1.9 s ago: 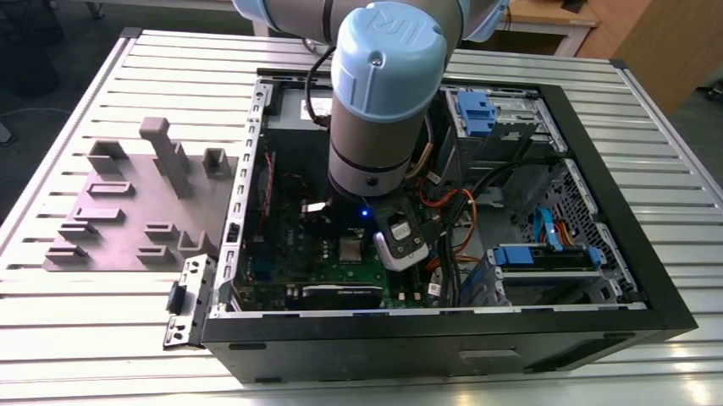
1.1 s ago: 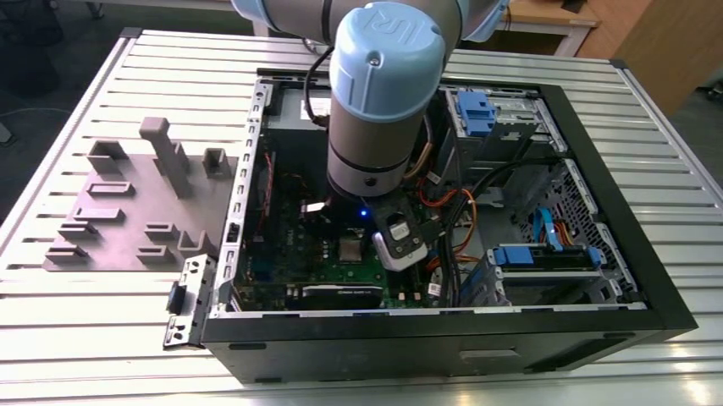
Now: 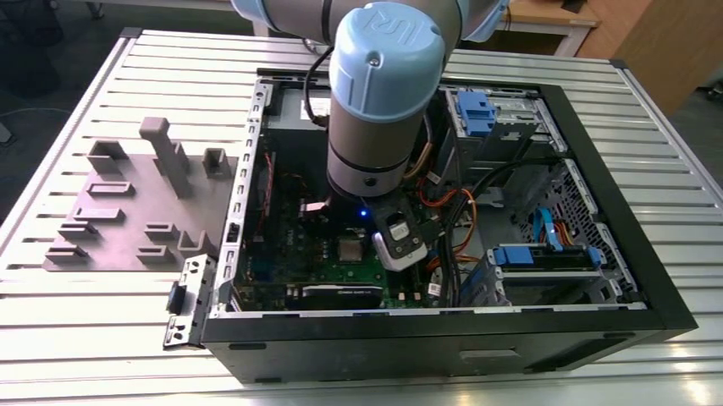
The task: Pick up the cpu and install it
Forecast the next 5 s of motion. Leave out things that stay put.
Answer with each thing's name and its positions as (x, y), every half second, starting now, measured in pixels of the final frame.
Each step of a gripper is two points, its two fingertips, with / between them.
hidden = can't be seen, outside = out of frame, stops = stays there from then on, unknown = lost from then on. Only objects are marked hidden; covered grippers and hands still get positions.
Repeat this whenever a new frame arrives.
gripper: (371, 249)/(340, 248) (371, 249)/(340, 248) (372, 247)/(340, 246) (369, 245)/(343, 244) (360, 245)/(351, 245) (356, 245)/(355, 245) (356, 245)/(355, 245) (356, 244)/(355, 244) stops

